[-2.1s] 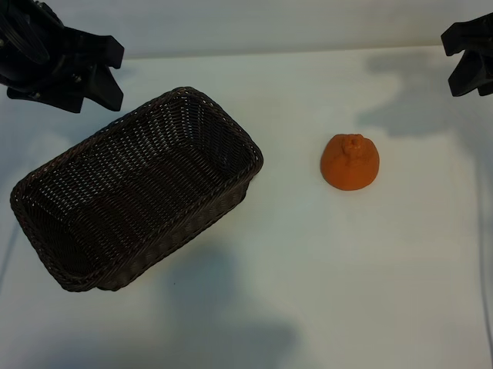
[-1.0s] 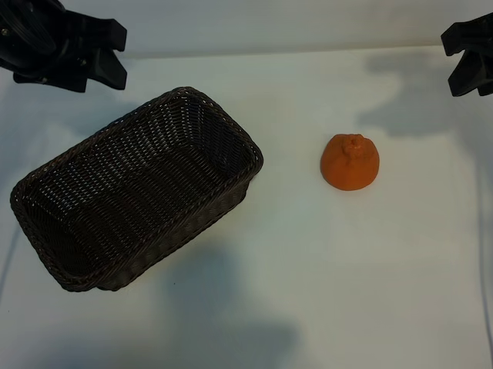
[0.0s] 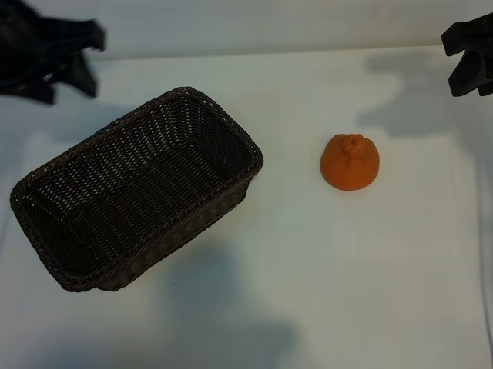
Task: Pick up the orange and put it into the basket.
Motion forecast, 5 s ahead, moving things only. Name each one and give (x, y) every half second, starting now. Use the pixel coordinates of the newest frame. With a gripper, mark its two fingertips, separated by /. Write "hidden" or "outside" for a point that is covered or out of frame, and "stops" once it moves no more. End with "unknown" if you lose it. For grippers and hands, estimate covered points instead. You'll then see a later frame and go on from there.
dark brown wicker basket: (137, 189) (137, 189) (137, 189) (137, 189) (137, 190) (138, 191) (138, 191) (139, 192) (142, 193) (146, 195) (150, 198)
robot's left gripper: (51, 94)/(92, 87) outside/(37, 123) outside/(30, 200) outside/(30, 200) outside/(37, 208) outside/(36, 218) (7, 224)/(43, 205) (38, 264)/(69, 244) (48, 239)/(58, 233) (40, 213)/(51, 208) (55, 205)/(65, 203)

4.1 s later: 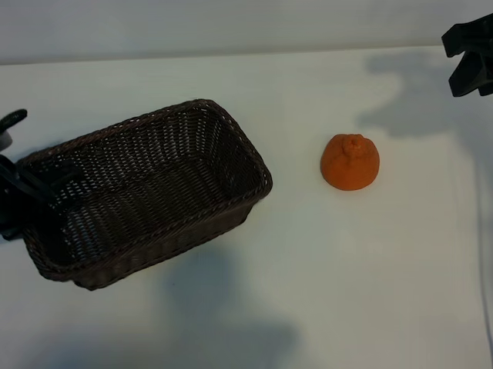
dark brown wicker basket: (143, 194) (147, 196) (151, 198) (168, 176) (186, 160) (208, 164) (219, 170) (227, 168) (230, 168) (235, 168) (237, 170)
robot's left gripper: (45, 235)/(55, 229) (44, 210)/(54, 206) (56, 201)/(66, 200) (63, 184)/(73, 183) (103, 162)/(112, 161) (120, 162)/(129, 160) (139, 176)/(147, 174) (145, 174)/(154, 172) (141, 175)/(163, 170) (138, 179)/(168, 171) (131, 161)/(163, 154)

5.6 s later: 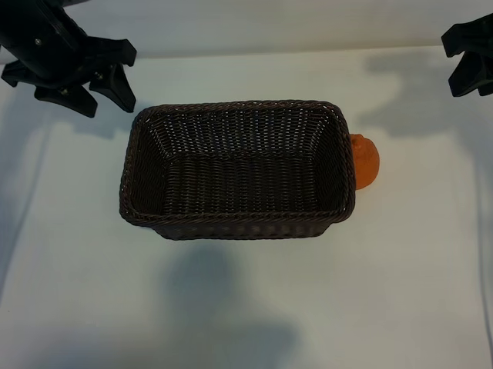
robot's left gripper: (96, 109)/(132, 105) (78, 87)/(116, 83) (69, 154)/(108, 151) (82, 162)/(119, 159) (84, 162)/(117, 159) stops
robot's right gripper: (455, 87)/(478, 87) (455, 87)/(478, 87) (455, 87)/(478, 87) (455, 87)/(478, 87) (445, 73)/(468, 74) (444, 56)/(465, 57) (444, 74)/(468, 70) (413, 90)/(432, 82) (390, 118)/(405, 105) (375, 139)/(389, 128) (362, 147)/(375, 137)

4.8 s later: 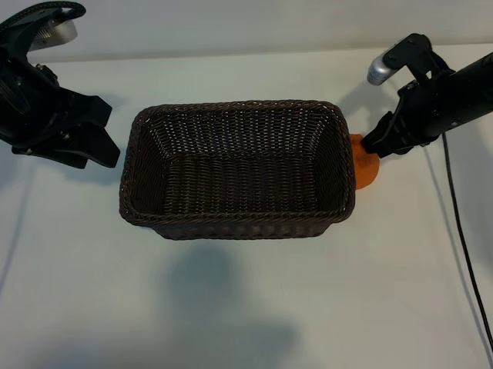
orange with knobby top: (350, 162) (350, 162) (350, 162) (350, 160) (350, 158) (364, 151) (398, 135) (404, 126) (414, 121) (416, 113) (361, 117)
robot's right gripper: (365, 147)/(377, 136) (361, 145)/(374, 135) (361, 146)/(374, 136) (355, 159)/(368, 151) (359, 153)/(360, 153) (382, 131)/(384, 130) (395, 120)/(396, 120) (402, 102)/(404, 101) (420, 87)/(422, 86) (426, 72)/(428, 72) (378, 76)/(380, 76)

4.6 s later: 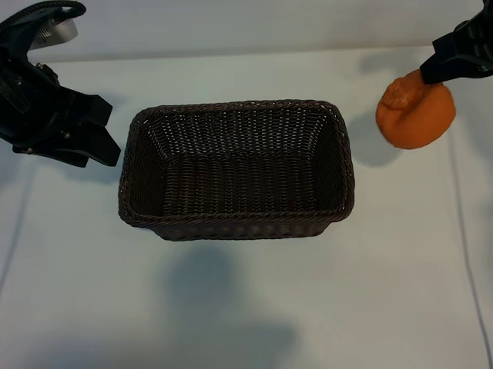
orange with knobby top: (415, 111) (339, 120) (263, 129) (269, 152) (274, 175) (282, 185) (291, 186) stops
robot's left gripper: (86, 158)/(116, 158) (89, 158)/(118, 157) (91, 158)/(120, 156) (91, 158)/(121, 156) (91, 157)/(121, 156) (93, 149)/(122, 147) stops
robot's right gripper: (426, 74)/(428, 73) (343, 80)/(345, 79) (267, 88)/(269, 87) (270, 115)/(271, 114) (272, 159)/(274, 158) (260, 156)/(277, 146) (263, 154)/(285, 139) (351, 134)/(374, 123) (439, 127)/(467, 122) (460, 140)/(489, 137) (480, 105)/outside

